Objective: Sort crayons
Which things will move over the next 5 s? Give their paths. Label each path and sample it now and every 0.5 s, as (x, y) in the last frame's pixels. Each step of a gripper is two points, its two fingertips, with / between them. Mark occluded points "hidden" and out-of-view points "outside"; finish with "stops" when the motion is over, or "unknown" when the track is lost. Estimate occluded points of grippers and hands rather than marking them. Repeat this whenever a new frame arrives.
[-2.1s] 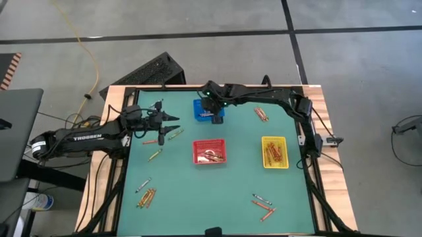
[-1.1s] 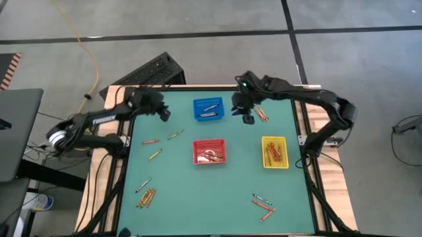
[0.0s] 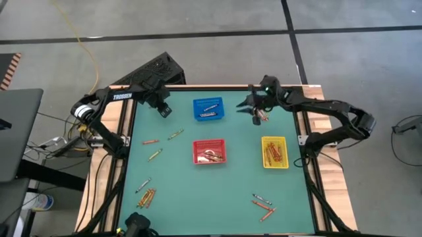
green crayon: (175, 134) (175, 134) (175, 134) (175, 134) hidden hidden hidden hidden (211, 151) stops
robot's left gripper: (164, 105)/(167, 108) (166, 110)/(166, 111) (168, 109)/(168, 109) (174, 116)/(174, 116) (180, 130)/(180, 131) (179, 132)/(181, 136) (182, 133)/(182, 134) (198, 135)/(198, 135) (210, 149)/(210, 151) (196, 144)/(196, 150) (159, 166)/(161, 171)
robot's right gripper: (237, 111)/(236, 107) (245, 88)/(246, 85) (245, 81)/(246, 77) (235, 101)/(235, 98) (230, 124)/(230, 120) (230, 130)/(230, 126) (230, 133)/(230, 129) (229, 138)/(229, 134) stops

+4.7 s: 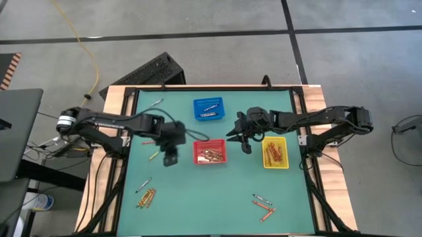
orange crayon: (146, 198) (146, 198) (146, 198) (146, 198) (146, 198) (146, 198) hidden hidden (222, 164) (229, 164) (230, 161)
orange crayon: (151, 199) (151, 199) (151, 199) (151, 199) (151, 199) hidden hidden hidden (143, 192) stops
yellow crayon: (142, 199) (142, 199) (142, 199) (142, 199) (142, 199) (142, 199) (141, 204) (137, 206) (133, 207) stops
robot's left gripper: (177, 151)/(178, 156) (157, 178)/(160, 182) (165, 180)/(167, 185) (176, 175)/(178, 181) (160, 186)/(163, 191) (155, 190)/(159, 194) (156, 190)/(157, 192) (185, 178)/(186, 178) (227, 162)/(227, 162) (229, 161)/(229, 161) (230, 157)/(230, 157)
robot's right gripper: (227, 140)/(227, 136) (227, 140)/(226, 136) (246, 164)/(246, 160) (263, 208)/(261, 203) (254, 207)/(252, 202) (251, 204)/(249, 199) (250, 205)/(248, 201) (254, 208)/(251, 203) (250, 181)/(249, 176) (236, 173)/(234, 164) (228, 168)/(225, 156)

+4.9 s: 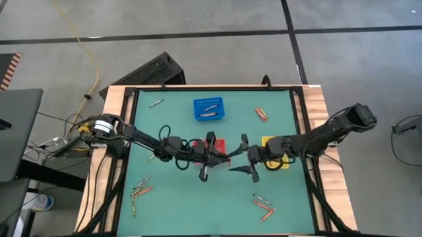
orange crayon: (229, 161) (235, 158) hidden hidden hidden hidden (274, 152) stops
orange crayon: (268, 215) (268, 215) (268, 215) (268, 215) (268, 215) (268, 215) (268, 215) (266, 215) (272, 189) (277, 163) (276, 155)
red-orange crayon: (262, 205) (262, 205) (262, 205) (262, 205) (262, 205) (262, 205) (262, 205) (262, 205) (263, 195) (264, 185) (264, 177)
grey-wrapped dark crayon: (262, 199) (262, 199) (262, 199) (262, 199) (262, 199) (262, 199) (262, 199) (261, 200) (262, 190) (262, 180) (262, 173)
robot's left gripper: (230, 158)/(230, 158) (231, 154)/(231, 156) (214, 144)/(216, 151) (209, 150)/(210, 157) (206, 151)/(207, 158) (206, 152)/(207, 159) (206, 152)/(207, 159) (206, 152)/(207, 159) (205, 151)/(206, 157) (203, 150)/(205, 157) (201, 150)/(203, 157)
robot's right gripper: (229, 169)/(226, 157) (226, 158)/(226, 157) (254, 146)/(254, 146) (271, 144)/(272, 143) (268, 152)/(270, 149) (266, 208)/(264, 204) (269, 218)/(267, 213) (268, 213)/(267, 212) (266, 192)/(266, 192) (279, 152)/(280, 152) (277, 152)/(279, 149)

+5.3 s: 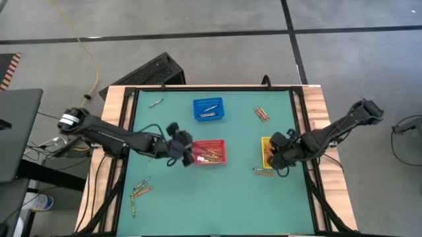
red-orange crayon: hidden (150, 142) (150, 142) (150, 142) (150, 142) (161, 140) (186, 136) (210, 134) (219, 134) (220, 134) (232, 137)
robot's left gripper: (194, 137)/(197, 143) (168, 108)/(172, 112) (161, 118)/(165, 122) (153, 136)/(155, 142) (152, 138)/(154, 143) (150, 143)/(151, 145) (174, 136)/(174, 136) (217, 137)/(217, 137) (221, 135)/(221, 136) (221, 135)/(221, 135) (216, 125)/(217, 132)
robot's right gripper: (271, 149)/(273, 145) (262, 135)/(264, 131) (255, 123)/(257, 120) (250, 119)/(252, 115) (250, 118)/(251, 115) (250, 118)/(251, 115) (250, 119)/(252, 116) (232, 135)/(232, 131) (222, 140)/(221, 134) (220, 139)/(220, 132) (233, 140)/(233, 140)

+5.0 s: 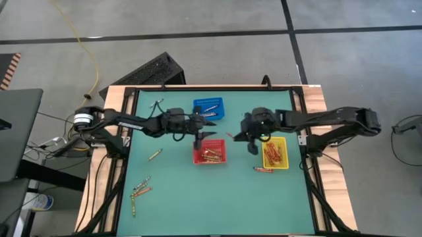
red-orange crayon: (232, 137) hidden hidden hidden (272, 152) (272, 152) (272, 152) (272, 152) hidden hidden hidden
orange crayon: hidden hidden (260, 115) (260, 115) (260, 115) (260, 115) hidden hidden hidden (273, 155) (273, 155)
robot's left gripper: (216, 125)/(217, 132) (208, 121)/(209, 129) (207, 122)/(208, 130) (207, 123)/(208, 131) (204, 127)/(205, 135) stops
robot's right gripper: (233, 140)/(233, 140) (276, 148)/(276, 148) (280, 154)/(282, 153) (268, 132)/(271, 130) (260, 116)/(262, 114) (259, 118)/(260, 116) (259, 120)/(259, 120) (260, 123)/(260, 123) (274, 153)/(274, 153) (275, 155)/(277, 155) (270, 142)/(273, 140)

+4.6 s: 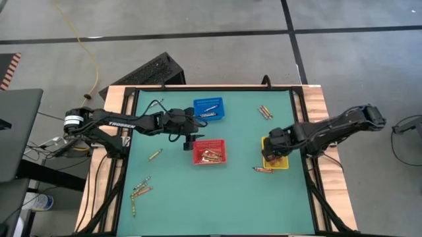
green crayon: (267, 111) (267, 111) (267, 111) (264, 113) (247, 124) (230, 135) (216, 145) (211, 152) stops
robot's left gripper: (205, 128)/(205, 135) (205, 127)/(205, 135) (204, 127)/(205, 135) (204, 127)/(204, 134) (203, 127)/(203, 134) (191, 120)/(193, 128) (176, 138)/(178, 144) (163, 168)/(164, 175) (149, 172)/(152, 178) (139, 187)/(143, 194) (139, 187)/(142, 193)
robot's right gripper: (275, 155)/(278, 153) (269, 136)/(272, 135) (267, 116)/(270, 115) (267, 115)/(270, 113) (268, 110)/(268, 110) (240, 115)/(240, 115) (216, 148)/(216, 148) (215, 145)/(215, 144) (217, 148)/(217, 145) (217, 153)/(216, 150) (216, 152)/(216, 149)

